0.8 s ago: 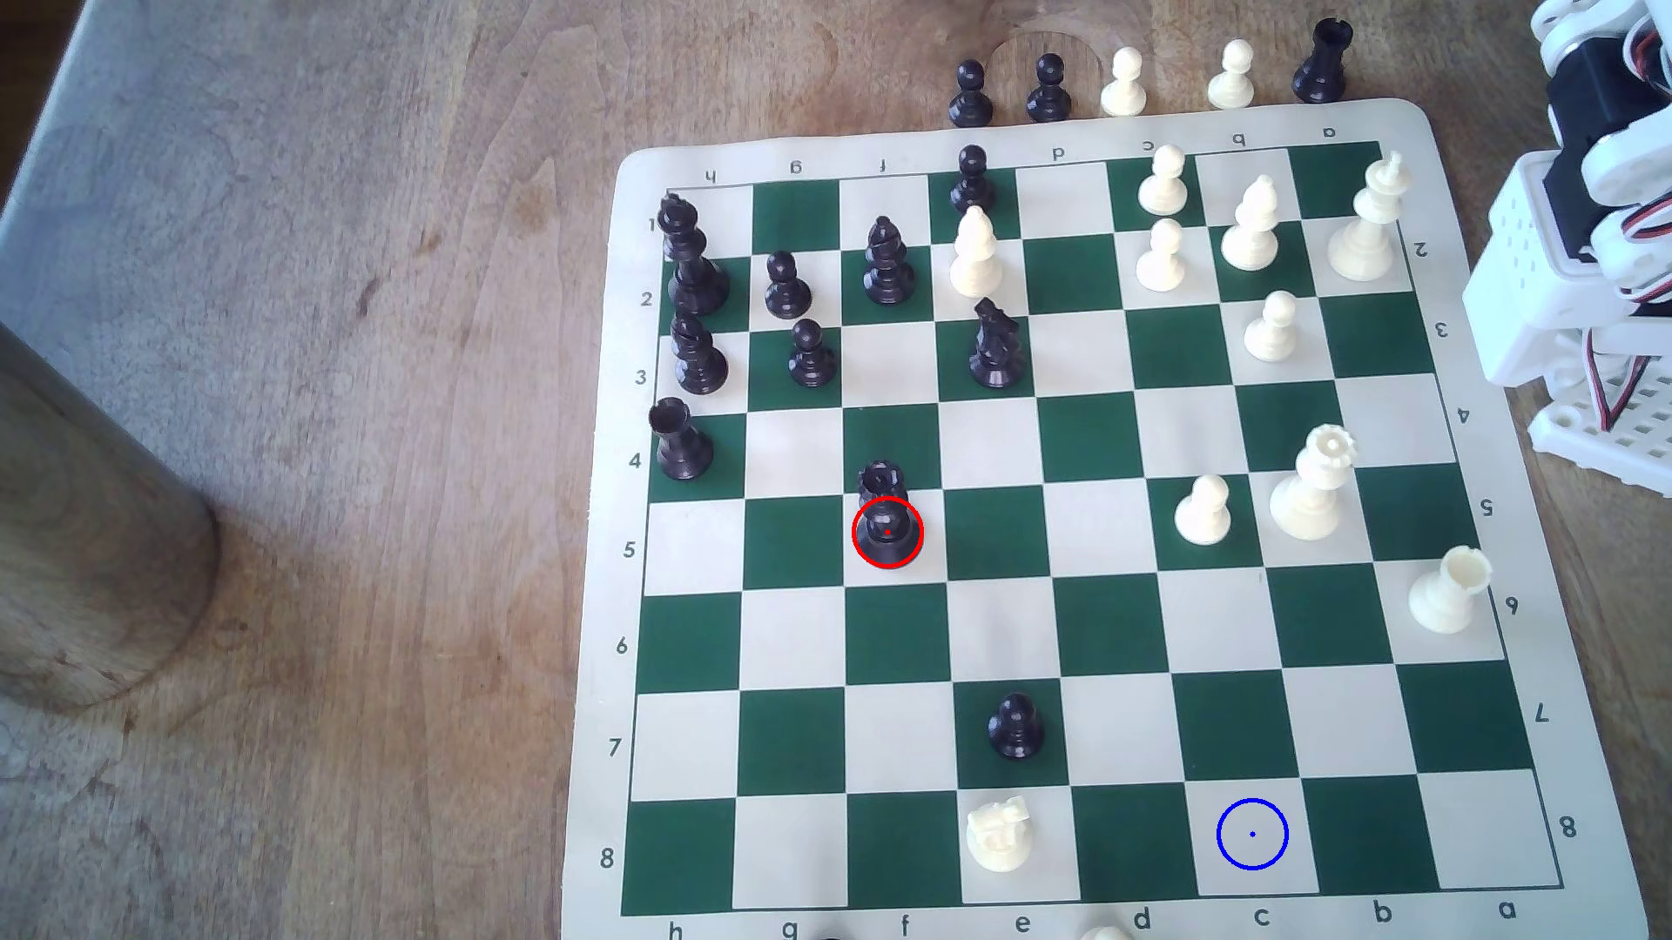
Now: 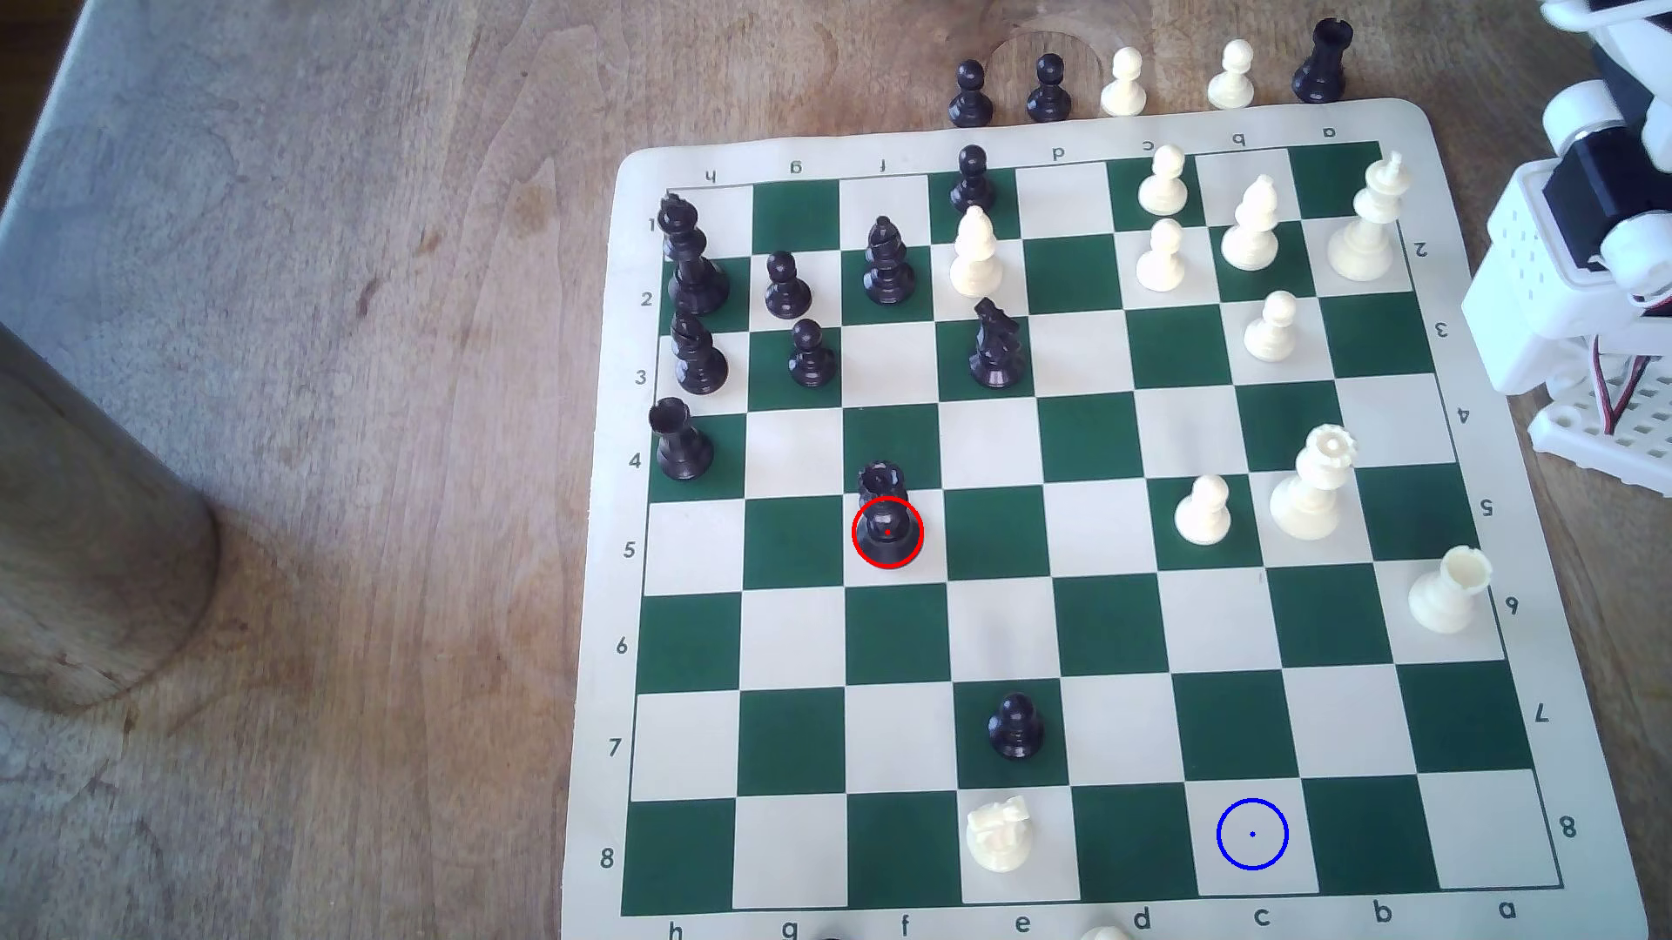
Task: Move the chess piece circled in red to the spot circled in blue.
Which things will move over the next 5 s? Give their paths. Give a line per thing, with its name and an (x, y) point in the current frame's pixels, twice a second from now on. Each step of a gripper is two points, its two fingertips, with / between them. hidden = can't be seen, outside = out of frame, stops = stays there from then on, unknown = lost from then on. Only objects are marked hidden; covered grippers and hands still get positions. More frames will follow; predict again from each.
gripper: outside (1101, 19)/(1101, 20) (1193, 283)/(1193, 284) (1151, 381)/(1157, 404) (1049, 430)/(1060, 462) (992, 482)/(1007, 524) (955, 480)/(966, 521) (899, 473)/(908, 521) (861, 478)/(869, 528) (863, 486)/(871, 535) (865, 491)/(870, 515)

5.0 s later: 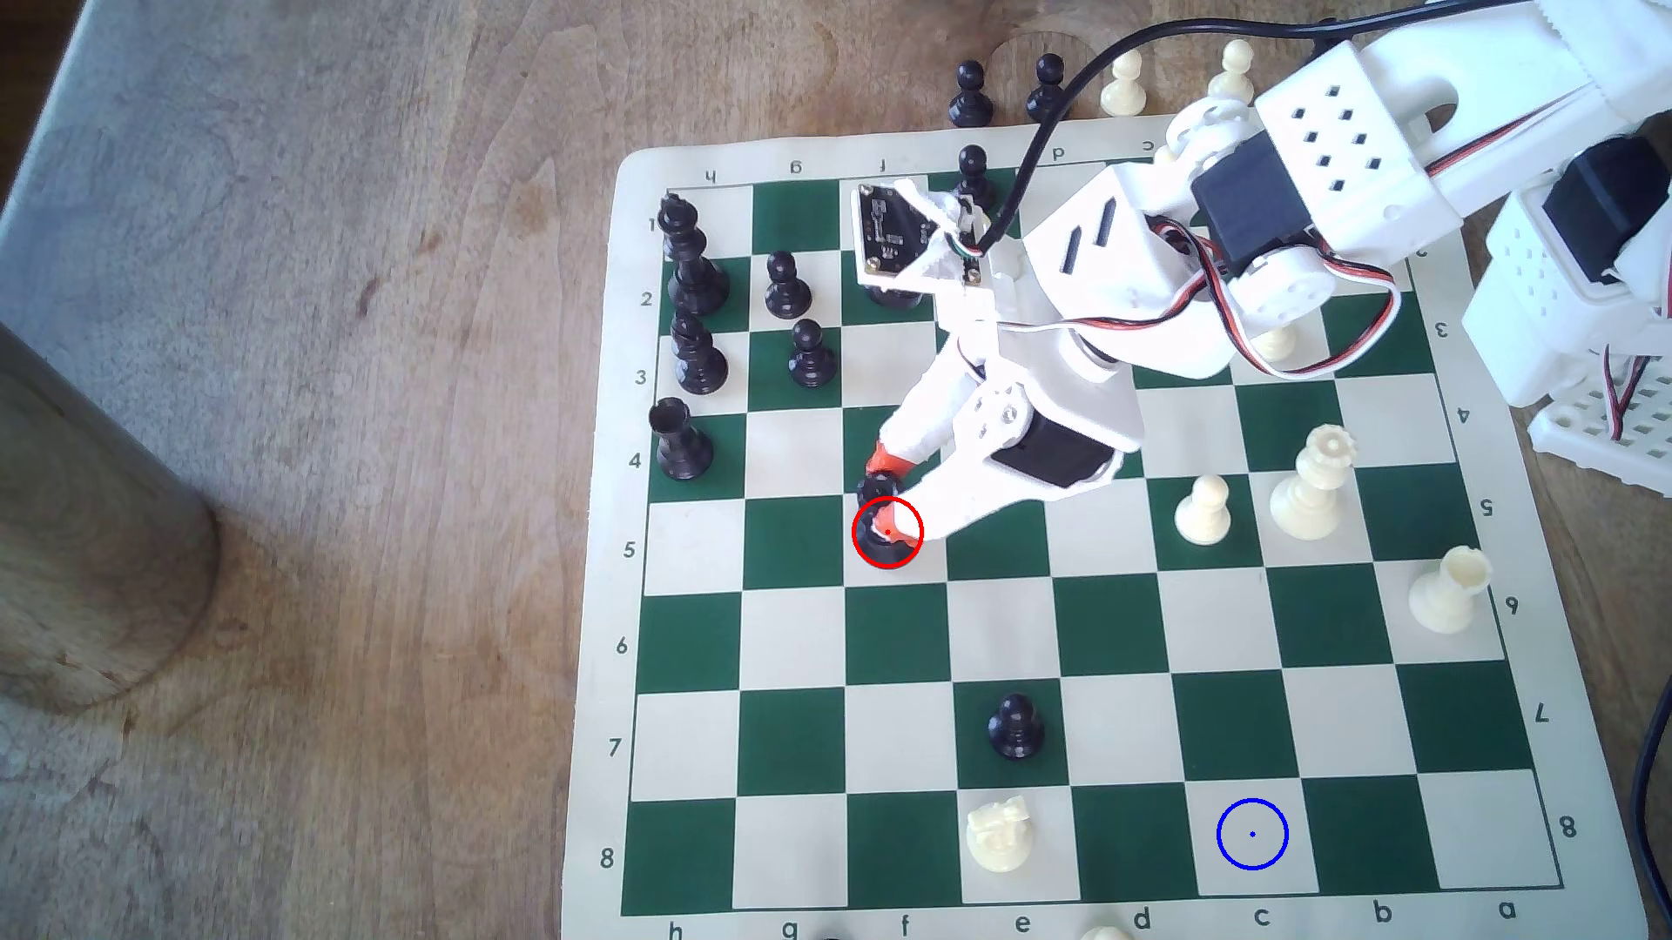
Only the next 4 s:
black chess queen: (886, 520) (870, 462) (1014, 525) (1176, 702) (1251, 794) (1241, 812) (1245, 821) stops
gripper: (865, 491)/(870, 515) (851, 428)/(854, 452) (999, 476)/(1010, 501) (1165, 670)/(1185, 694) (1244, 773)/(1268, 797) (1228, 798)/(1251, 822) (1238, 812)/(1261, 835) (1237, 820)/(1260, 843) (1254, 797)/(1306, 851)

